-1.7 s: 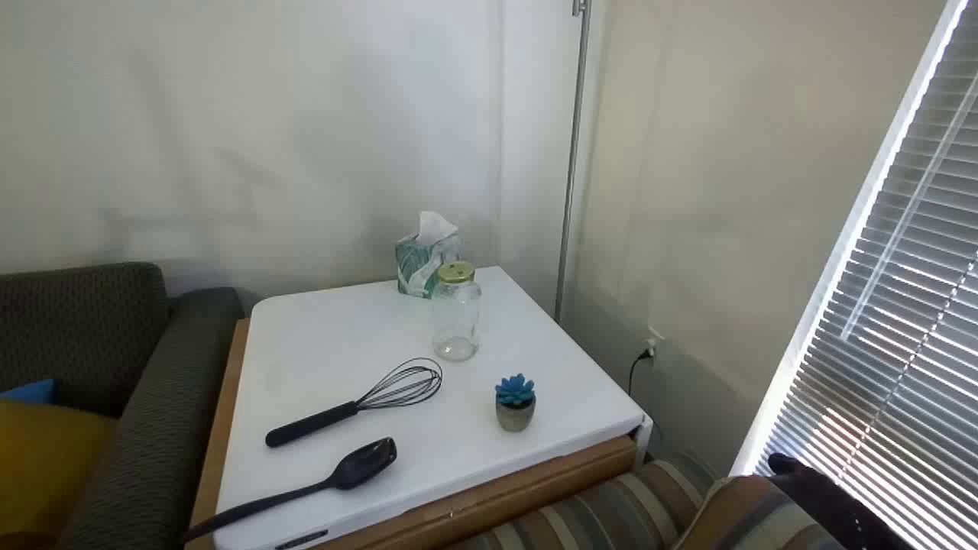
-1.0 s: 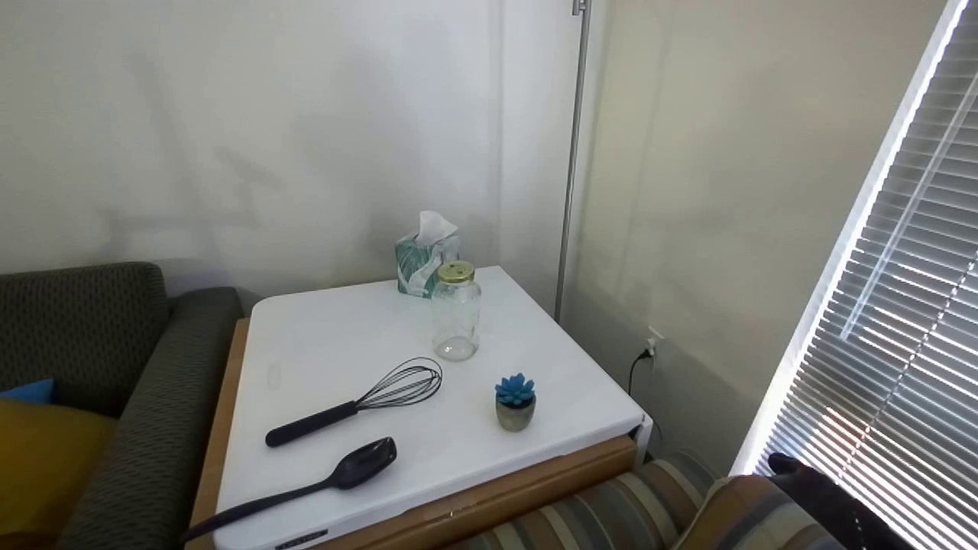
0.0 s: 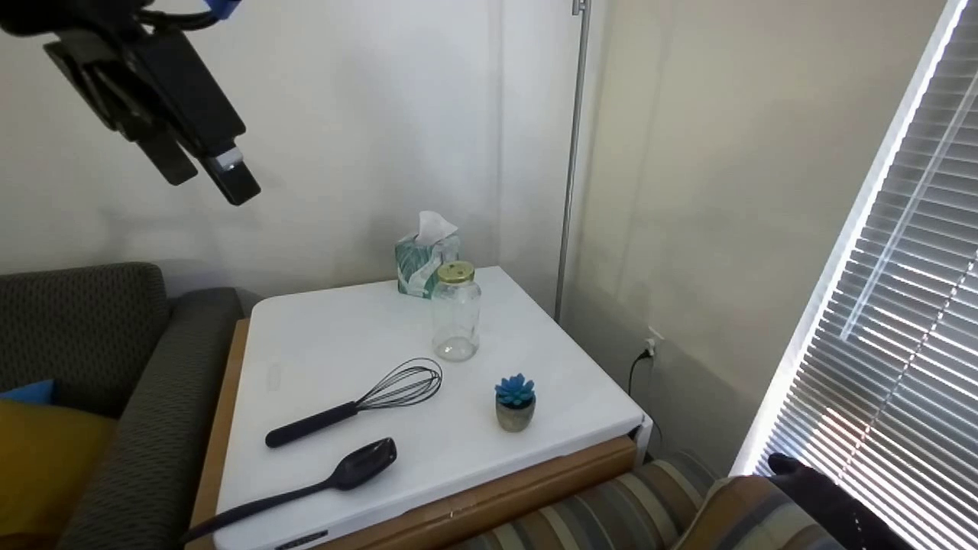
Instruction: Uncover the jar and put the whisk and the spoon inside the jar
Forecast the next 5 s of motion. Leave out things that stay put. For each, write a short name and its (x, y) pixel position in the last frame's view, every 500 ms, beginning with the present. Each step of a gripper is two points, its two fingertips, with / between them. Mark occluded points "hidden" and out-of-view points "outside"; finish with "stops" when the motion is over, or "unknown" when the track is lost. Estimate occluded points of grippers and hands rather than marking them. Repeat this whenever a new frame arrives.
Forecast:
gripper: (249, 189)/(189, 175) (245, 176)/(184, 165) (341, 155)/(263, 147) (391, 181)/(317, 174) (398, 185)/(326, 178) (410, 226)/(337, 216) (466, 226)/(401, 224) (485, 240)/(428, 237) (498, 240)/(444, 236) (485, 238)/(432, 236) (487, 252)/(437, 251)

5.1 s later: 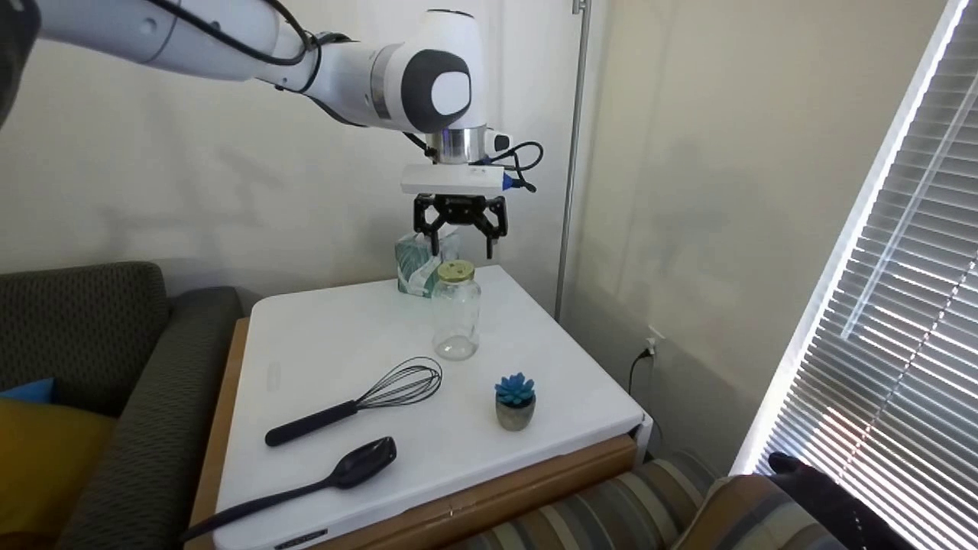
gold jar lid: (455, 272) (455, 272) (455, 272) (453, 271) (452, 269) (453, 266) (442, 247) (427, 234) (406, 251) (386, 267) (369, 288)
gripper: (488, 256)/(438, 255) (481, 259)/(432, 257) (476, 273)/(428, 271) (474, 274)/(428, 271) (469, 275)/(434, 273) (471, 272)/(436, 270) (470, 256)/(435, 256) (444, 230)/(409, 232) (411, 221)/(375, 224) (400, 253)/(364, 254) (389, 297)/(353, 296)

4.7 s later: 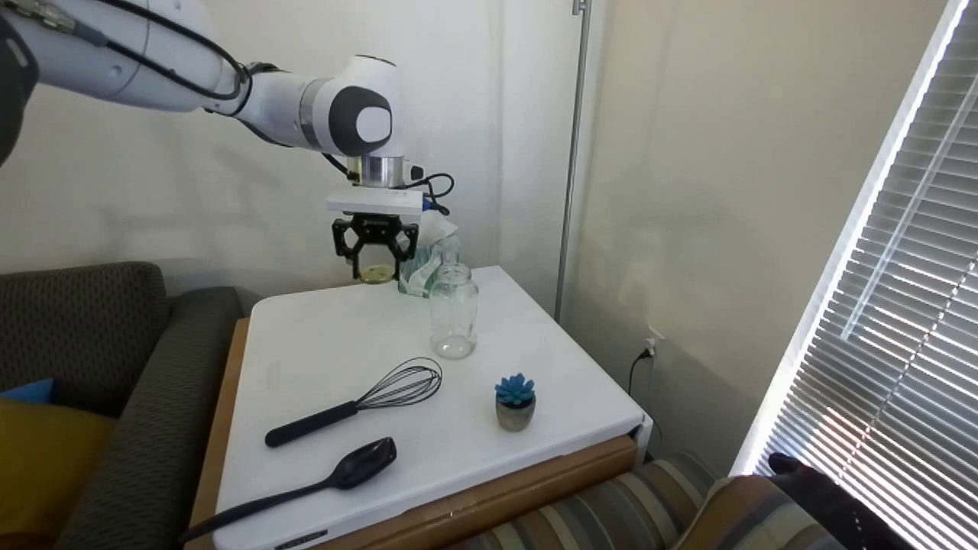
gold jar lid: (376, 275) (364, 300) (351, 325) (347, 329) (341, 340) stops
gripper: (396, 276)/(360, 276) (384, 311)/(348, 309) (371, 330)/(335, 328) (367, 330)/(332, 327) (359, 345)/(326, 341) (362, 347)/(319, 341) (370, 329)/(325, 322) (360, 269)/(309, 261) (343, 226)/(286, 210) (368, 236)/(315, 226) (367, 235)/(313, 225)

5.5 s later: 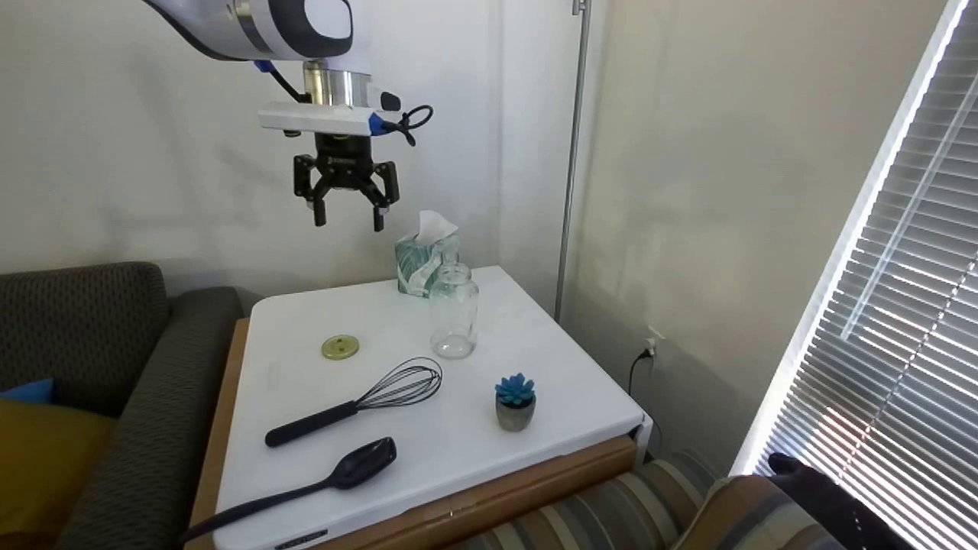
gripper: (379, 229)/(325, 225) (384, 236)/(340, 236) (351, 255)/(319, 250) (317, 319)/(297, 301) (300, 365)/(281, 339) (301, 388)/(285, 356) (337, 414)/(320, 376) (370, 409)/(352, 373) (396, 410)/(377, 375) (419, 405)/(400, 372) (419, 400)/(399, 368)

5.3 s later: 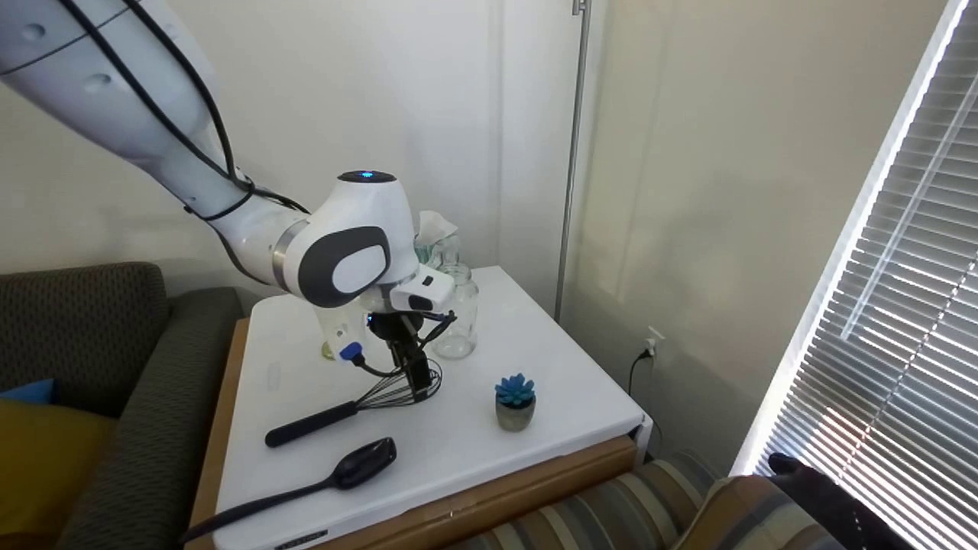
black whisk: (358, 403) (358, 403) (358, 403) (358, 403) (360, 401) (362, 395) (363, 385) (358, 362) (379, 323) (400, 284) (412, 249)
gripper: (420, 395)/(401, 364) (420, 391)/(400, 362) (422, 386)/(402, 357) (421, 383)/(406, 363) (420, 378)/(411, 367) (418, 363)/(417, 362) (418, 353)/(417, 352) (408, 328)/(407, 327) (419, 299)/(419, 299) (430, 246)/(430, 246) (410, 191)/(411, 190)

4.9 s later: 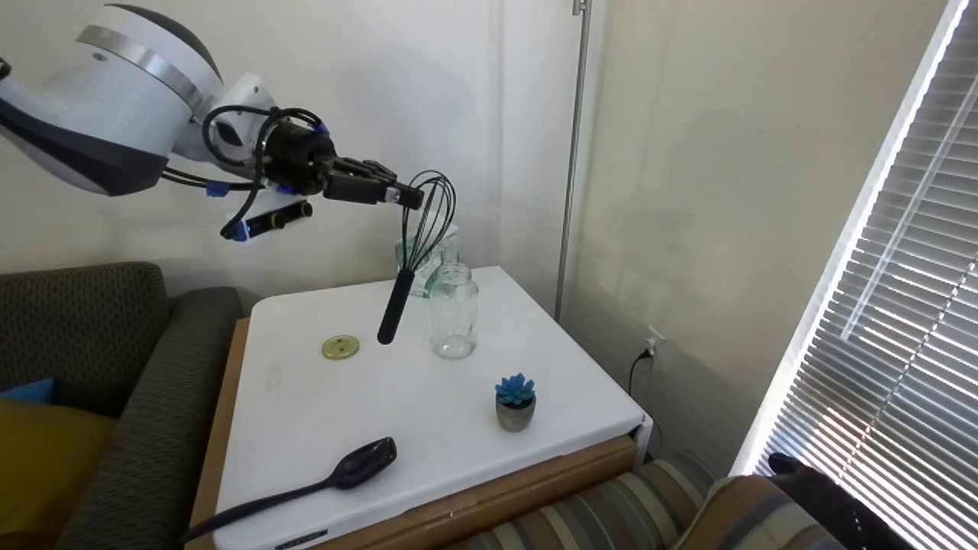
black whisk: (416, 255) (403, 232) (400, 235) (424, 194) (460, 163) (474, 156) (471, 161) (465, 180) (458, 203) (451, 226) (456, 264)
gripper: (418, 201)/(418, 201) (396, 173)/(398, 172) (394, 176)/(396, 176) (406, 130)/(408, 129) (446, 112)/(446, 112) (458, 108)/(458, 107) (458, 114)/(459, 113) (455, 130)/(456, 130) (451, 143)/(452, 143) (444, 179)/(444, 179) (446, 225)/(446, 225)

